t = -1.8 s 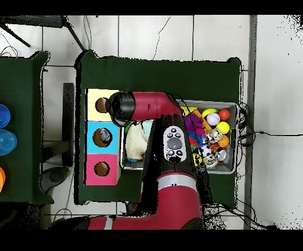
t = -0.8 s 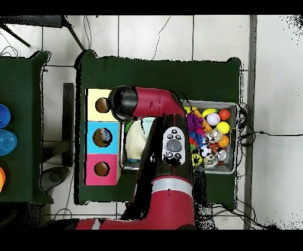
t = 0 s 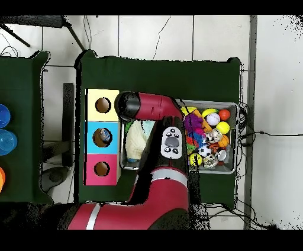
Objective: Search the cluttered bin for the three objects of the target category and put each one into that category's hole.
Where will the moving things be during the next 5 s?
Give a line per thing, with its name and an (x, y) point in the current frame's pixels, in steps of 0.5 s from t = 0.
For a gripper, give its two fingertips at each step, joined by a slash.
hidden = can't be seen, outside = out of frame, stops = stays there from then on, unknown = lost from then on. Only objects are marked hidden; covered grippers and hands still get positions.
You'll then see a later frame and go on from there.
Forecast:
gripper: (138, 106)/(144, 113) (134, 104)/(140, 111) (133, 104)/(139, 110) (134, 105)/(139, 111) (134, 105)/(140, 112) (134, 105)/(140, 112) (134, 105)/(140, 112) (134, 105)/(140, 112) (134, 105)/(140, 112) (136, 106)/(138, 109) (136, 106)/(138, 109)

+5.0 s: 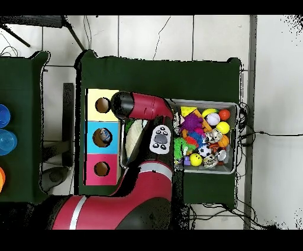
gripper: (136, 106)/(138, 109) (136, 106)/(139, 109) (136, 105)/(139, 107) (136, 103)/(138, 106) (135, 101)/(138, 103) (135, 98)/(137, 102) (135, 100)/(138, 103) (136, 100)/(138, 103) (134, 103)/(136, 107) (132, 106)/(134, 109) (130, 106)/(132, 108)

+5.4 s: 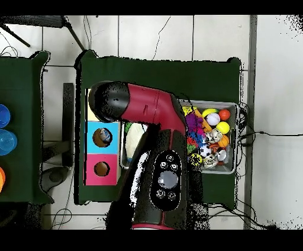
gripper: (128, 107)/(130, 109) (126, 107)/(127, 109) (120, 109)/(122, 111) (116, 116)/(118, 118) (118, 124)/(120, 127) (120, 129)/(121, 132) (115, 129)/(117, 131) (112, 132)/(114, 134) (109, 133)/(111, 135) (103, 134)/(105, 136) (103, 136)/(105, 137)

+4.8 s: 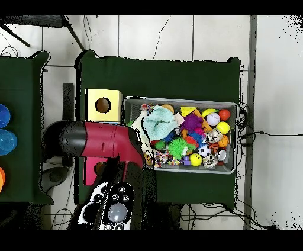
gripper: (103, 136)/(105, 137) (103, 135)/(105, 137) (103, 135)/(105, 137) (104, 135)/(105, 137) (104, 133)/(109, 138) (103, 132)/(110, 140) (103, 132)/(110, 140) (104, 132)/(111, 140) (103, 131)/(110, 139) (99, 127)/(106, 135) (93, 119)/(100, 127)

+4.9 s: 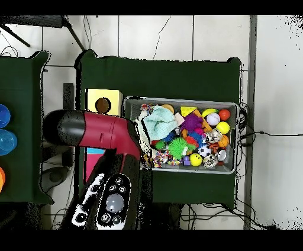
gripper: (95, 122)/(103, 130) (91, 115)/(98, 123) (91, 110)/(98, 118) (93, 109)/(100, 118) (95, 108)/(102, 116) (96, 109)/(103, 117) (96, 109)/(103, 117) (96, 109)/(103, 117) (100, 111)/(107, 119) (108, 116)/(114, 125) (106, 118)/(112, 126)

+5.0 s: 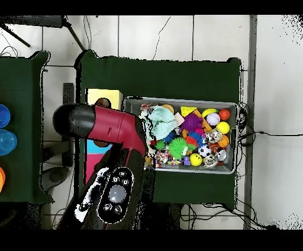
gripper: (106, 118)/(112, 126) (98, 120)/(105, 128) (95, 120)/(101, 128) (95, 120)/(101, 128) (95, 117)/(102, 125) (98, 119)/(100, 121) (99, 120)/(99, 120) (99, 119)/(99, 119) (99, 119)/(99, 119) (100, 119)/(100, 119) (108, 117)/(108, 117)

